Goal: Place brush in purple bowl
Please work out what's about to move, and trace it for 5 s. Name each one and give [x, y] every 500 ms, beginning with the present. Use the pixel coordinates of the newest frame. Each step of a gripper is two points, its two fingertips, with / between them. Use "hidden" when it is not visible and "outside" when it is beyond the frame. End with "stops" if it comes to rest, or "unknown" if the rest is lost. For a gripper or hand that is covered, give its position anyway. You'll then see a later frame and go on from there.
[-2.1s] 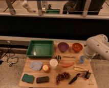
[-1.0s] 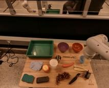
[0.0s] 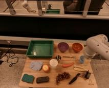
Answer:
robot's right gripper: [85, 64]/[82, 52] [85, 64]/[82, 52] [85, 65]/[82, 52] [85, 66]/[82, 53] [87, 70]/[83, 57] [88, 74]/[83, 59] [88, 77]/[83, 62] [90, 80]/[83, 65] [89, 80]/[83, 65] [89, 79]/[83, 65] [89, 80]/[83, 66]

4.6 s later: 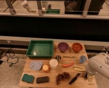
black-handled dish brush: [81, 77] [81, 77] [81, 77] [81, 77] [81, 77] [81, 76] [81, 77] [81, 79] [83, 83] [83, 84] [83, 85]
robot's right gripper: [89, 79]/[83, 65] [89, 82]/[83, 67] outside/[83, 77] outside/[77, 76] [84, 87]/[77, 73] [84, 87]/[78, 73] [83, 87]/[77, 73] [82, 85]/[77, 75] [80, 82]/[79, 79] [79, 83]/[79, 82] [80, 83]/[79, 83]

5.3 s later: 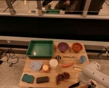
black-handled dish brush: [83, 85] [75, 82] [75, 79] [75, 76] [75, 75] [75, 75] [75, 73] [70, 63] [67, 57] [66, 57] [64, 54]
robot's right gripper: [80, 83]/[79, 82] [71, 80]/[71, 79] [71, 77]/[70, 77] [72, 74]/[71, 73] [72, 74]/[71, 73] [72, 74]/[71, 73] [71, 73]/[71, 72] [66, 63]/[65, 62] [63, 56]/[62, 56] [63, 56]/[62, 56] [62, 54]/[61, 53]

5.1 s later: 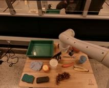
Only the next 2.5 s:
black-handled dish brush: [64, 53] [62, 49] [62, 48] [62, 47] [59, 45] [60, 45]
robot's right gripper: [61, 53]/[61, 52] [59, 49]/[59, 49] [59, 48]/[59, 47] [59, 47]/[59, 47] [56, 45]/[56, 44] [58, 44]/[58, 44]

